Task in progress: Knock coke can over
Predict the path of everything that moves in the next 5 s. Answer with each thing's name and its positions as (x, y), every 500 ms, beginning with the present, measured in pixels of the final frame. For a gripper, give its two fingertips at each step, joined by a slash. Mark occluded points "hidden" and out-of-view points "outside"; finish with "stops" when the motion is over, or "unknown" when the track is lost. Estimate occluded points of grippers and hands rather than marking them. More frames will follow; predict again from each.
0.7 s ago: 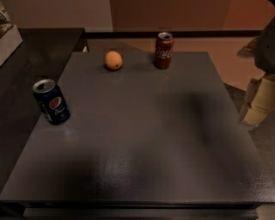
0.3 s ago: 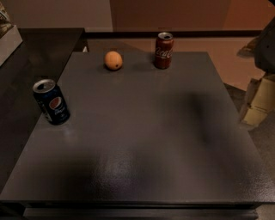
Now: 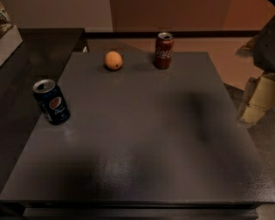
robot gripper: (244, 125)/(238, 53) (231, 115)/(231, 51) (217, 105)/(221, 50) (202, 93)/(210, 49) (188, 82)/(199, 48) (180, 74)/(190, 44) (174, 67)/(182, 40) (168, 61)/(175, 37) (163, 56)/(169, 36) (159, 56)/(165, 36) (157, 57)/(163, 38)

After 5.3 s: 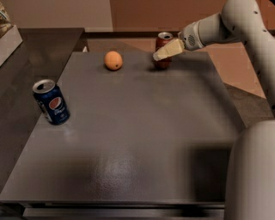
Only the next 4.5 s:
red coke can: (164, 51) (164, 50) (165, 49) (169, 48) (174, 48) (180, 52) (181, 58) (179, 64) (176, 70) (165, 79)
robot gripper: (155, 58)/(162, 39) (155, 55)/(160, 41) (157, 50)/(160, 43) (162, 51)/(164, 43) (167, 51)/(168, 43) (173, 57)/(173, 49) (175, 65)/(174, 55) (174, 72)/(173, 62) (173, 79)/(171, 68) (176, 92)/(167, 61)

